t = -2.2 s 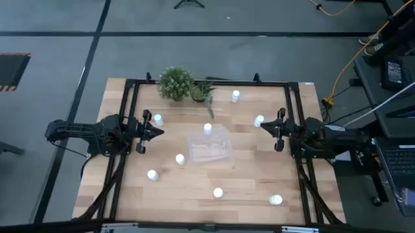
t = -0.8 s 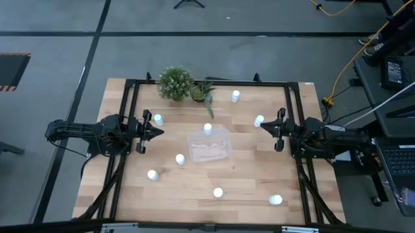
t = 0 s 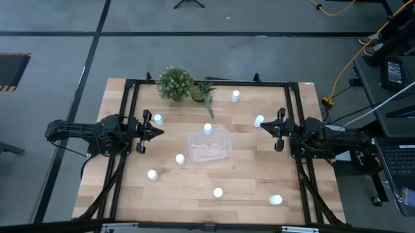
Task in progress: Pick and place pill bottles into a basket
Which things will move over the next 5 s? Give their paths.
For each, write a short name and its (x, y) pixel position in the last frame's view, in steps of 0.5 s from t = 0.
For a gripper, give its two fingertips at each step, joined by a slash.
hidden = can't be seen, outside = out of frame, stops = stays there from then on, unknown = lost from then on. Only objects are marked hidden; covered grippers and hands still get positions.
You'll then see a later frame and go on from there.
robot's left gripper: (164, 132)/(164, 132) (164, 132)/(164, 132) (164, 131)/(164, 131) (165, 122)/(165, 122) (163, 114)/(163, 114) (165, 119)/(165, 119) (167, 117)/(167, 117) (170, 119)/(170, 119) (172, 117)/(172, 117) stops
robot's right gripper: (261, 126)/(261, 124) (261, 126)/(261, 124) (261, 125)/(261, 124) (260, 126)/(261, 124) (261, 126)/(261, 124) (261, 125)/(261, 125) (261, 120)/(261, 120) (254, 119)/(254, 118) (250, 111)/(251, 110) (247, 111)/(247, 111) (247, 104)/(247, 104)

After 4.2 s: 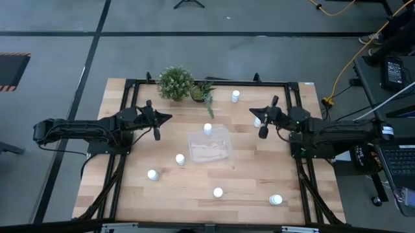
robot's right gripper: (249, 110)/(249, 110) (248, 107)/(248, 107) (249, 101)/(249, 101) (249, 101)/(249, 100) (248, 102)/(250, 99) (247, 105)/(251, 96) (241, 109)/(246, 100) (240, 101)/(244, 92) (235, 100)/(239, 91) stops

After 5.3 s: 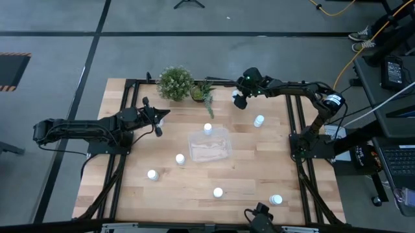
white pill bottle: (235, 96) (235, 96) (235, 96) (235, 96) (233, 102) (228, 119) (223, 129) (221, 133) (222, 136) stops
robot's right gripper: (233, 98)/(238, 89) (234, 96)/(237, 91) (234, 97)/(236, 92) (234, 96)/(236, 91) (232, 103)/(232, 98) (231, 123)/(229, 117) (224, 130)/(223, 123) (223, 135)/(222, 128) (222, 138)/(221, 132) stops

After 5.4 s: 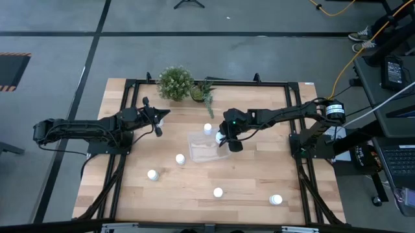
robot's left gripper: (170, 111)/(170, 111) (170, 111)/(170, 111) (170, 111)/(170, 111) (170, 111)/(170, 111) (170, 111)/(170, 111) (171, 112)/(172, 116) (172, 114)/(174, 124) (171, 113)/(174, 124) (167, 108)/(172, 117) (161, 111)/(167, 120) (154, 113)/(162, 119)
robot's right gripper: (220, 140)/(219, 133) (220, 138)/(219, 131) (220, 138)/(219, 131) (220, 139)/(219, 130) (221, 135)/(220, 125) (233, 122)/(233, 121) (239, 129)/(239, 129) (240, 128)/(240, 128) (240, 125)/(240, 125) (240, 120)/(240, 120) (241, 121)/(241, 121)

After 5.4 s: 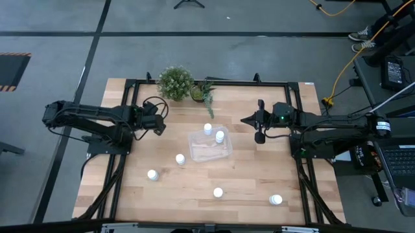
white pill bottle: hidden hidden hidden hidden hidden (158, 120) (158, 120) (159, 120) (162, 119) (166, 119) (177, 121)
robot's left gripper: (150, 114)/(159, 120) (152, 114)/(161, 120) (154, 113)/(162, 119) (154, 113)/(162, 119) (156, 115)/(164, 121) (156, 115)/(163, 121) (156, 117)/(161, 122) (156, 118)/(161, 121) (161, 118)/(165, 122) (163, 116)/(166, 120) (174, 121)/(175, 126)

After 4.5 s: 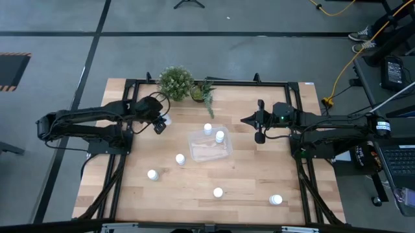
white pill bottle: (165, 119) (176, 121) (185, 125) (197, 128) (207, 134) (208, 136) stops
robot's left gripper: (163, 116)/(166, 120) (173, 120)/(175, 126) (179, 122)/(181, 127) (196, 122)/(196, 129) (205, 131)/(205, 137) (207, 133)/(207, 139) (208, 132)/(208, 138) (209, 132)/(209, 138) (209, 132)/(209, 139) stops

